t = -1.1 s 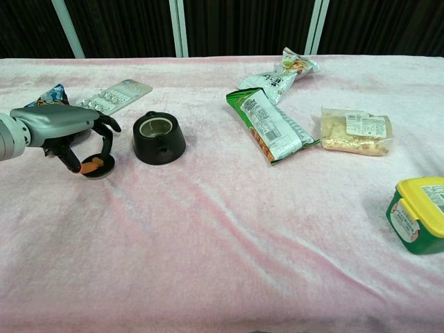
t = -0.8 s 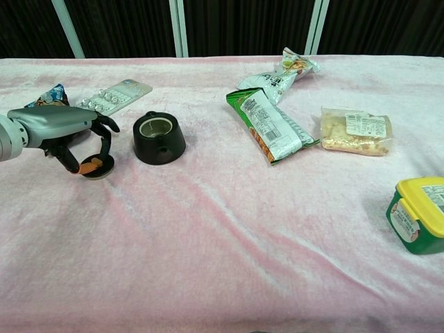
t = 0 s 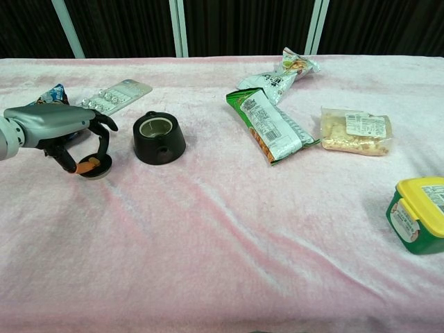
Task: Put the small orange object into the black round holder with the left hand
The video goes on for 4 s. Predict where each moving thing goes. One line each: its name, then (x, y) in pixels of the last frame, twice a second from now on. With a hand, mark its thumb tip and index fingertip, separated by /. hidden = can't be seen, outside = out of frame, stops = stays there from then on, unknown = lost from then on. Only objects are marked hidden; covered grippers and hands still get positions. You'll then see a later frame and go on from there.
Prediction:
black lid with orange knob: (95, 166) (96, 138) (139, 91) (151, 108) (153, 121) (157, 124) stops
left robot hand: (94, 164)/(100, 158) (95, 136)/(100, 130) (137, 88)/(142, 81) (150, 105)/(154, 99) (152, 118)/(156, 112) (157, 122)/(162, 116) (155, 125)/(160, 119) (155, 121)/(162, 108) (153, 105)/(169, 65)

